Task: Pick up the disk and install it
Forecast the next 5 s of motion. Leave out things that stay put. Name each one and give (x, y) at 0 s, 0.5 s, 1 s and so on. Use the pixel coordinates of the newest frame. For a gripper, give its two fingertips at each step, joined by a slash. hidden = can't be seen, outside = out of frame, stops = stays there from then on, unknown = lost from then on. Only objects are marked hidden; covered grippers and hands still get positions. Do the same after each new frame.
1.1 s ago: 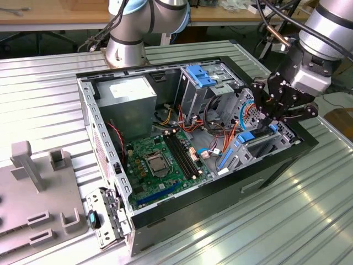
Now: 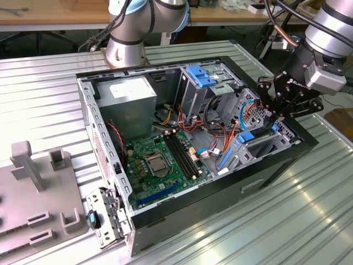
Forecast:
gripper: (269, 121)/(269, 121) (269, 120)/(269, 120) (269, 120)/(269, 120) (268, 120)/(269, 120) (268, 120)/(269, 120) (271, 119)/(271, 119) (272, 118)/(273, 118) (274, 117)/(274, 117) (274, 115)/(274, 115) (270, 110)/(271, 110) (270, 109)/(270, 109)

